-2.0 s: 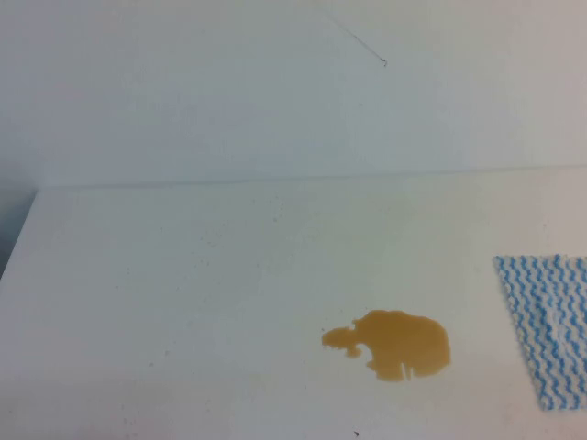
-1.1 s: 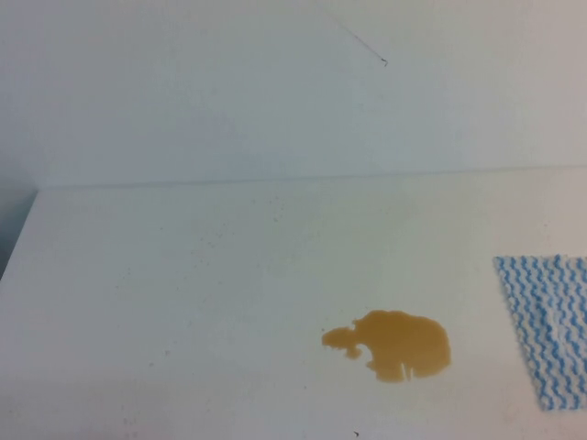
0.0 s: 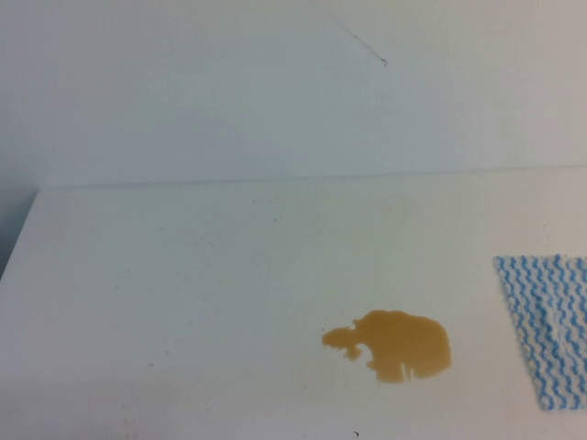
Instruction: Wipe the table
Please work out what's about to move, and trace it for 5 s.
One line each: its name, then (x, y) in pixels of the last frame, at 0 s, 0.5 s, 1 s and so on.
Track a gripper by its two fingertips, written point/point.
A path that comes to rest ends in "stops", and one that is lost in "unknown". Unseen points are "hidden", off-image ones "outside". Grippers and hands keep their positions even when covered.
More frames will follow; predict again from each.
blue and white wavy cloth: (559, 328) (559, 328) (559, 328) (559, 328) (559, 328) (521, 319) (410, 332) (367, 359) (409, 385) (462, 382) (470, 373)
robot's right gripper: outside outside outside outside outside (517, 312)/(517, 312) (360, 329)/(360, 329) (332, 370)/(332, 370) (410, 421)/(410, 421) (498, 358)/(498, 358) (499, 334)/(499, 334)

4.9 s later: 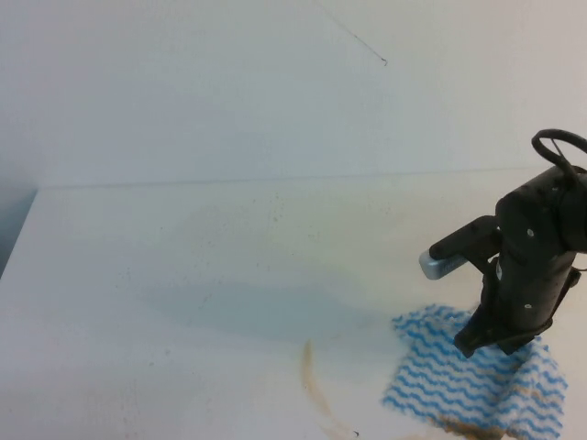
blue and white wavy cloth: (479, 376) (435, 359) (394, 357) (374, 385) (380, 397) (386, 410) (422, 414) (502, 405) (481, 383) (434, 357) (484, 326)
robot's right gripper: (502, 345)/(502, 345) (417, 310)/(417, 310) (329, 331)/(329, 331) (321, 414)/(321, 414) (458, 432)/(458, 432) (392, 402)/(392, 402) outside (554, 437)/(554, 437) (464, 373)/(464, 373) (383, 342)/(383, 342) (505, 303)/(505, 303)

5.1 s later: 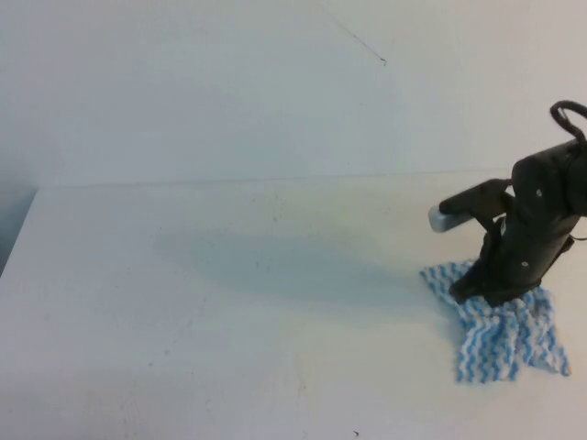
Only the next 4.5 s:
robot's right gripper: (491, 296)/(491, 296) outside outside outside outside outside outside outside outside outside

